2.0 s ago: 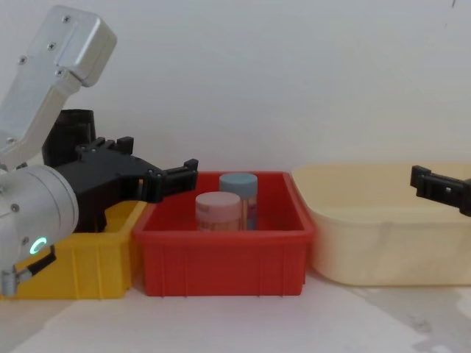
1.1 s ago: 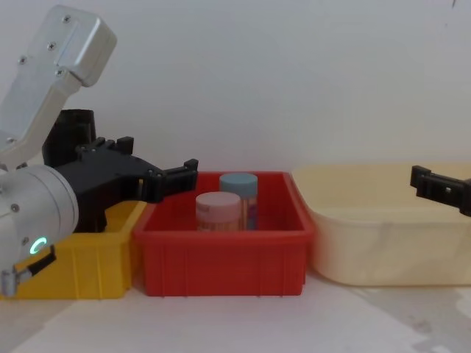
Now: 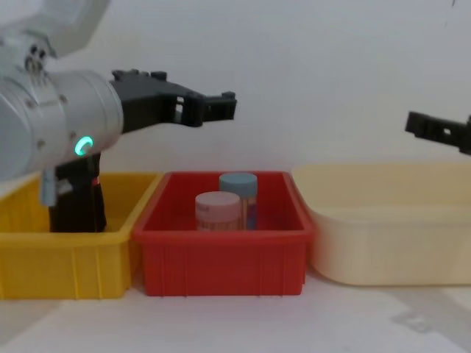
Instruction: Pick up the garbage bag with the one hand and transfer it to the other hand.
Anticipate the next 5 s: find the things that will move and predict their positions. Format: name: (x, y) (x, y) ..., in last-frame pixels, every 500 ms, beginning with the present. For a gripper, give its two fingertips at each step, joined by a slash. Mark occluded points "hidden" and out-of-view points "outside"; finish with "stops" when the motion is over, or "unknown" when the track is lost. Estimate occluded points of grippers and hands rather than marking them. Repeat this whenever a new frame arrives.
left gripper: (233, 107)/(163, 82) (143, 89)/(63, 65) (84, 77)/(0, 54) (67, 72)/(0, 56) (63, 65)/(0, 50) (67, 33)/(0, 21) (62, 20)/(0, 10) (42, 35)/(0, 26) (23, 49)/(0, 43) (34, 69)/(0, 63) (45, 88)/(0, 82)
right gripper: (408, 123)/(470, 112) (344, 78)/(409, 79) (262, 63)/(323, 61) (210, 85)/(265, 81) (186, 100)/(238, 95) (184, 106)/(235, 101) (183, 114)/(233, 108) (183, 123)/(231, 117) (183, 132)/(228, 125) (187, 142)/(233, 134) (192, 152)/(237, 143)

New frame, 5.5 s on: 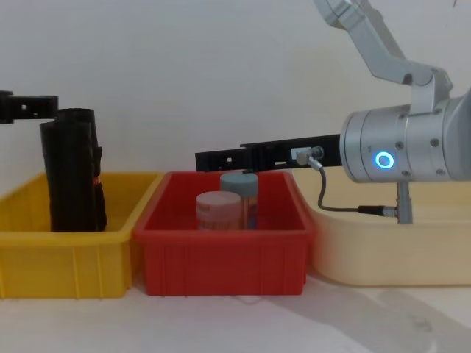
left gripper: (56, 107)/(0, 102) (82, 117)/(36, 111) (92, 122)/(51, 116) (99, 127)/(59, 122) (110, 137)/(68, 132) (116, 143)/(74, 138) (119, 145)/(77, 140) stops
right gripper: (197, 163)/(241, 152) (197, 165)/(240, 155) (198, 167)/(242, 157) (203, 170)/(246, 160) (207, 175)/(249, 164) (204, 181)/(245, 170) (196, 187)/(236, 176) (190, 193)/(229, 181) (188, 200)/(227, 187) (184, 207)/(223, 192) (187, 206)/(222, 193)

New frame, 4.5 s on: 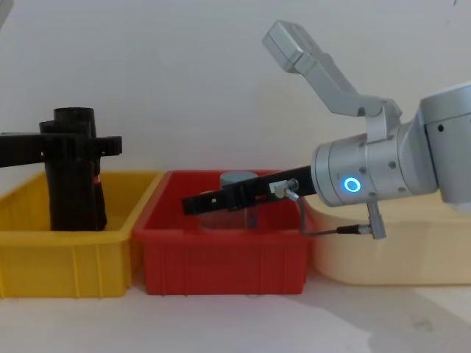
black garbage bag roll: (71, 185) (71, 185) (72, 185) (77, 184) (77, 184) (77, 184) (84, 173) (119, 121) (153, 70) (198, 27) (280, 20)
toothpick jar with pink lid: (219, 223) (219, 223) (216, 223) (216, 223) (216, 223) (216, 223) (224, 212) (266, 157) (308, 103) (359, 64) (444, 89)
left gripper: (119, 146)/(77, 140) (119, 146)/(77, 140) (118, 146)/(78, 140) (107, 145)/(82, 141) (106, 145)/(82, 141) (104, 144)/(83, 141) (102, 144)/(84, 141) outside outside outside outside
right gripper: (184, 207)/(223, 192) (187, 206)/(222, 193) (189, 205)/(209, 198) (188, 205)/(207, 199) (188, 205)/(207, 199) (188, 205)/(207, 199) (197, 193)/(216, 187) (242, 134)/(260, 129) (287, 74)/(304, 72) (340, 32)/(357, 31) (425, 59)/(441, 57)

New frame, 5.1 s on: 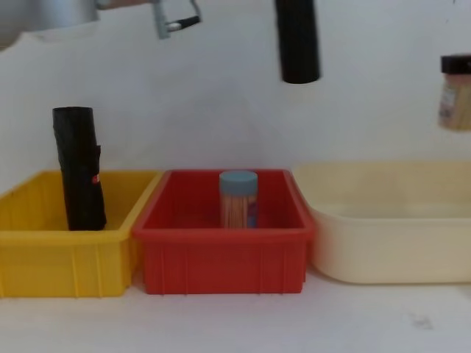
black garbage bag roll: (297, 19) (373, 21) (387, 21) (394, 21) (396, 21) (396, 21) (396, 21) (396, 21) (395, 21) (392, 21) (391, 21)
toothpick jar with pink lid: (461, 94) (469, 180) (469, 197) (468, 202) stops
right gripper: (442, 65)/(458, 63) (461, 76)/(470, 76) (458, 77)/(470, 76) (443, 73)/(470, 69) (411, 60)/(462, 46) (393, 50)/(446, 26) (371, 41)/(425, 16) (359, 36)/(413, 11) (360, 31)/(405, 12) (361, 29)/(394, 15) (362, 28)/(394, 15)

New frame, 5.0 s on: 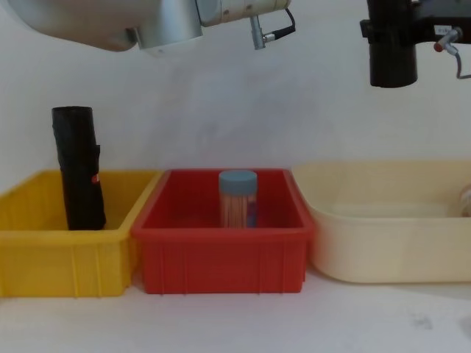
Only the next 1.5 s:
black garbage bag roll: (391, 21) (428, 25) (470, 43) hidden
right gripper: (362, 28)/(394, 15) (401, 33)/(430, 19) (450, 51)/(470, 38) outside

